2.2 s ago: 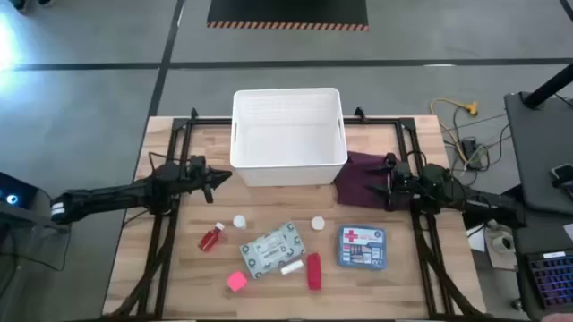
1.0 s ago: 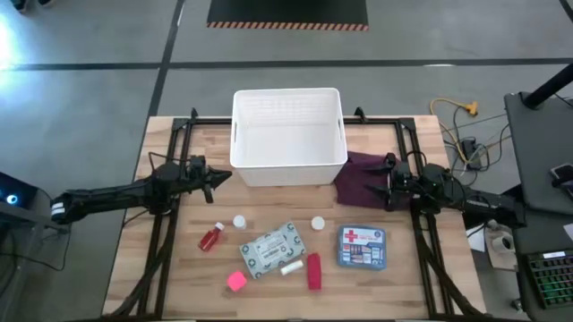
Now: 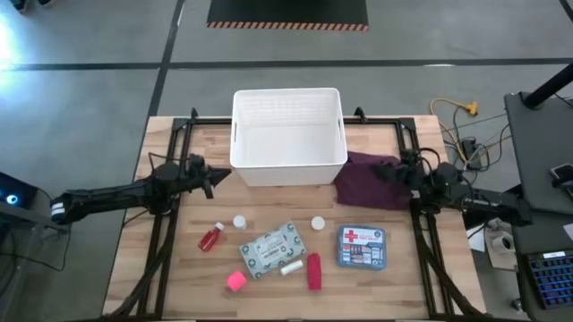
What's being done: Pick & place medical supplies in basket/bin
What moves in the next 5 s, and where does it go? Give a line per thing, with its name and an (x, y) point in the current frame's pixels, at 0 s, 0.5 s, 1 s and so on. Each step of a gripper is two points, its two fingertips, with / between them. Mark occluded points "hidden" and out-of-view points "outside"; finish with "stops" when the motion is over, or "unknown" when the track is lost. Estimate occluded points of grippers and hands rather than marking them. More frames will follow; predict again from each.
orange pill bottle with white cap: (318, 224) (318, 224) (318, 224) (318, 224) hidden hidden hidden hidden (321, 179) (307, 167) (290, 152)
robot's left gripper: (232, 172)/(232, 172) (231, 169)/(231, 169) (235, 185)/(235, 186) (235, 190)/(234, 191) stops
robot's right gripper: (376, 167)/(368, 165) (353, 180)/(353, 178) (343, 217)/(348, 205) (323, 233)/(325, 214) (314, 239)/(316, 220) (310, 238)/(314, 221) (312, 235)/(316, 218) (312, 230)/(315, 222) (311, 191)/(315, 181) (308, 121)/(314, 115) (297, 132)/(305, 118)

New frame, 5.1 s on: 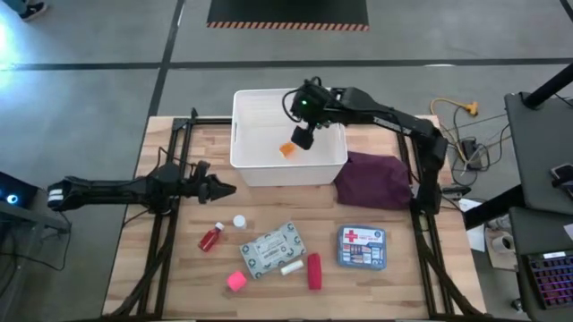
orange pill bottle with white cap: (286, 149) (272, 138) (269, 135) (269, 136) (269, 136) (269, 135) (269, 135) (269, 135) (271, 133) stops
white pill bottle: (240, 222) (240, 222) (240, 222) (240, 222) (240, 222) (239, 220) (230, 180) (250, 139) (253, 140) (251, 146) (251, 146)
robot's left gripper: (237, 190)/(237, 192) (225, 197)/(228, 204) (234, 213)/(240, 228) (230, 222)/(239, 235) (236, 218)/(246, 230) (239, 217)/(245, 223) (231, 178)/(238, 185) (253, 125)/(261, 132) (234, 141)/(245, 155) (197, 214)/(209, 226) (207, 224)/(222, 229)
robot's right gripper: (296, 132)/(305, 115) (321, 150)/(332, 130) (345, 173)/(357, 155) (353, 176)/(365, 160) (349, 175)/(362, 159) (345, 173)/(358, 157) (346, 157)/(361, 142) (344, 157)/(360, 142) (344, 162)/(359, 146) (340, 169)/(353, 153) (339, 172)/(352, 156)

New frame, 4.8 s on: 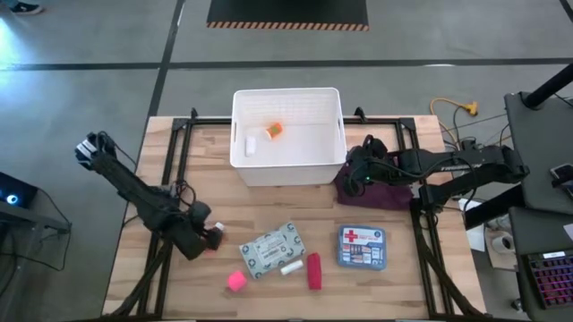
red bottle with white cap: (210, 237) (210, 237) (211, 237) (218, 221) (235, 169) (262, 146) (292, 155) (317, 162) stops
robot's left gripper: (207, 231)/(221, 238) (207, 230)/(221, 239) (205, 238)/(218, 248) (215, 233)/(222, 238) (229, 165)/(237, 170) (254, 124)/(263, 132) (261, 156)/(270, 172) (274, 200)/(278, 216) (322, 222)/(322, 223) (335, 239)/(335, 239) (322, 242)/(322, 242)
robot's right gripper: (339, 172)/(352, 156) (339, 172)/(352, 156) (339, 172)/(352, 156) (339, 172)/(352, 156) (340, 167)/(354, 151) (340, 167)/(354, 151) (341, 208)/(350, 192) (383, 243)/(389, 228) (393, 252)/(398, 245) (383, 245)/(384, 243) (376, 243)/(378, 241)

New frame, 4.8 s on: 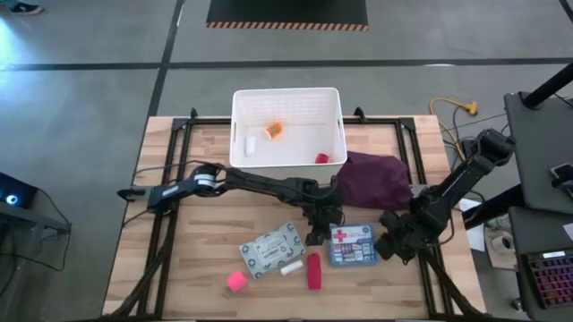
blue first aid kit: (353, 245) (348, 246) (341, 250) (351, 245) (365, 267) (364, 267) (362, 258) (360, 253) (358, 243) (358, 235) (364, 233)
robot's left gripper: (329, 237)/(329, 237) (324, 246)/(324, 246) (321, 241)/(321, 241) (334, 235)/(334, 235) (328, 238)/(328, 238) (337, 242)/(337, 242) (338, 246)/(338, 246) (342, 224)/(342, 224) (342, 235)/(342, 235) stops
robot's right gripper: (380, 242)/(381, 241) (370, 242)/(373, 239) (359, 247)/(361, 242) (347, 233)/(352, 227) (385, 240)/(390, 231) (384, 300)/(390, 293) (380, 276)/(388, 271) (381, 272)/(388, 266) (375, 261)/(381, 255) (368, 223)/(375, 216) (351, 213)/(358, 206)

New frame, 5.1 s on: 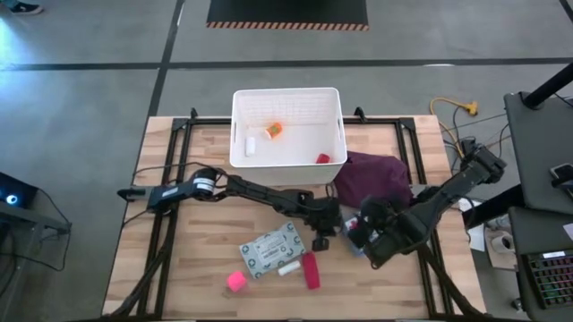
blue first aid kit: (365, 233) (368, 231) (368, 231) (364, 231) (353, 231) (341, 234) (330, 236) (326, 235) (322, 234) (316, 225) (322, 222)
robot's left gripper: (335, 234)/(335, 234) (351, 240)/(351, 240) (346, 241)/(346, 241) (335, 239)/(335, 239) (324, 241)/(324, 241) (331, 245)/(331, 245) (316, 233)/(316, 233) (298, 236)/(298, 236) (301, 232)/(301, 232) (302, 231)/(302, 231) (303, 223)/(303, 223)
robot's right gripper: (357, 217)/(365, 210) (403, 228)/(413, 225) (406, 222)/(415, 220) (387, 229)/(392, 229) (376, 220)/(380, 220) (371, 226)/(371, 226) (366, 226)/(366, 226) (358, 228)/(359, 228) (345, 226)/(345, 226) (320, 211)/(320, 211) (306, 223)/(306, 223)

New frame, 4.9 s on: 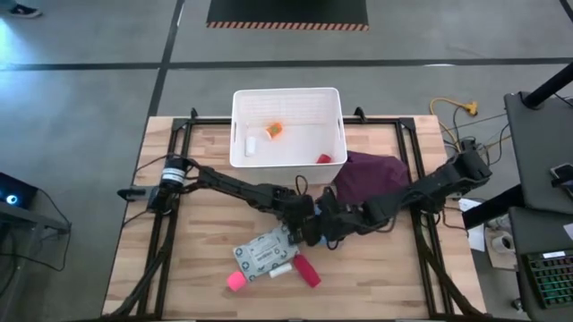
blue first aid kit: (317, 221) (340, 225) (339, 225) (338, 224) (326, 226) (316, 225) (330, 227) (338, 228) stops
robot's left gripper: (303, 222)/(303, 222) (307, 221)/(307, 221) (313, 227)/(313, 227) (312, 227)/(312, 227) (305, 231)/(305, 231) (303, 229)/(303, 229) (306, 227)/(306, 227) (310, 227)/(310, 227) (320, 229)/(320, 229) (313, 228)/(313, 228) (304, 228)/(304, 228)
robot's right gripper: (306, 223)/(306, 223) (329, 216)/(332, 213) (366, 236)/(371, 235) (365, 226)/(368, 226) (345, 217)/(348, 216) (325, 217)/(328, 215) (315, 220)/(317, 218) (357, 229)/(364, 226) (356, 242)/(365, 241) (354, 239)/(362, 238) (358, 237)/(366, 235)

